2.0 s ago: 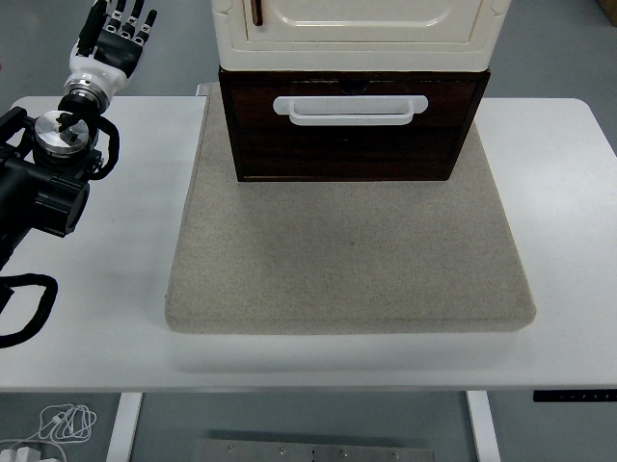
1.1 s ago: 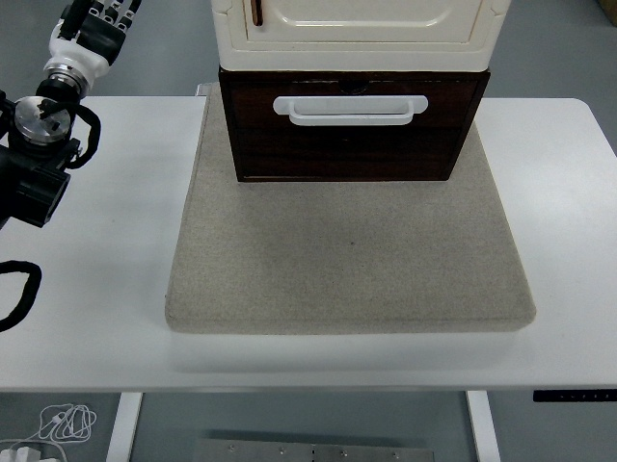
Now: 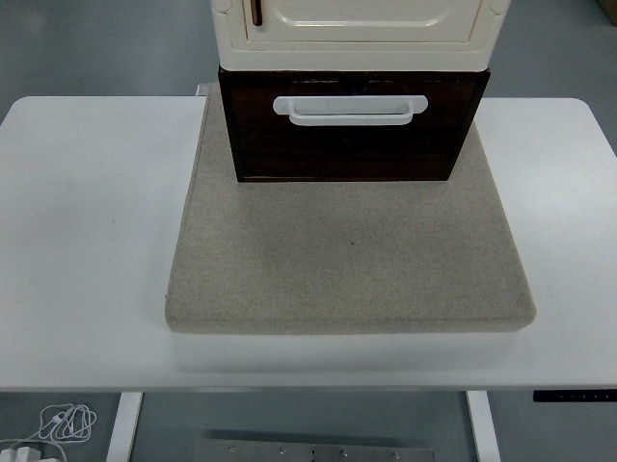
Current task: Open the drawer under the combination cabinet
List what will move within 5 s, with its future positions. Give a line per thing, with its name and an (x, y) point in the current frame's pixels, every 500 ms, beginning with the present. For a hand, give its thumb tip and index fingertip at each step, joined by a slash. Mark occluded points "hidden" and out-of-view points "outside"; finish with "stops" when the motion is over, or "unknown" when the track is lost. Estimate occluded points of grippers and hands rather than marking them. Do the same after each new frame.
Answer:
black and white robot hand: outside outside outside (354, 95)/(370, 18) (299, 130)/(312, 67) (306, 139)/(319, 88) (321, 155)/(336, 102) (326, 152)/(335, 98) (328, 155)/(333, 101) (325, 161)/(329, 109) (327, 164)/(330, 111)

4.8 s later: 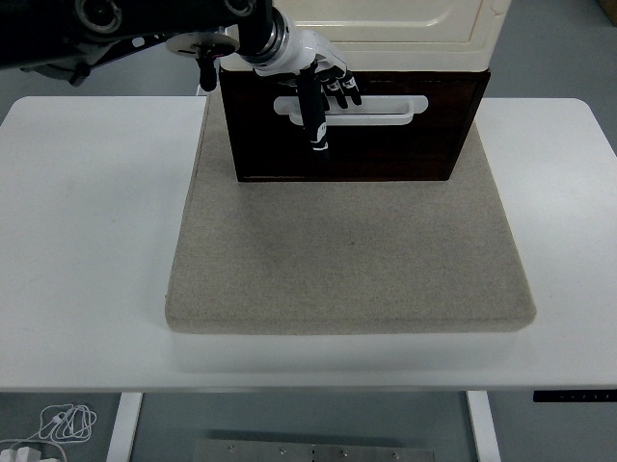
dark wooden drawer with white handle: (352, 106) (352, 106) (352, 107) (353, 109) (354, 113) (356, 117) (357, 121) stops
black and white robot hand: (324, 161)/(327, 109) (330, 168)/(334, 113) (329, 171)/(334, 117) (329, 175)/(334, 121) (329, 180)/(335, 126) (331, 186)/(336, 131) (334, 191)/(342, 137) (334, 194)/(349, 143) (331, 194)/(346, 143) (330, 195)/(346, 144) (332, 199)/(351, 146)

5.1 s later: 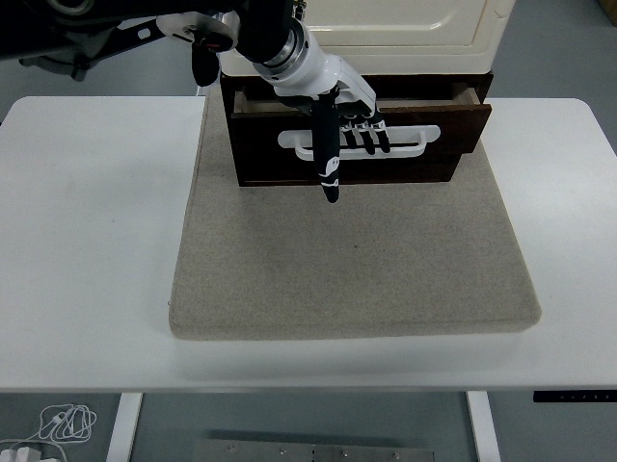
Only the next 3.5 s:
black and white robot hand: (333, 200)/(353, 147) (338, 195)/(361, 146) outside outside outside outside outside (125, 0)/(146, 0)

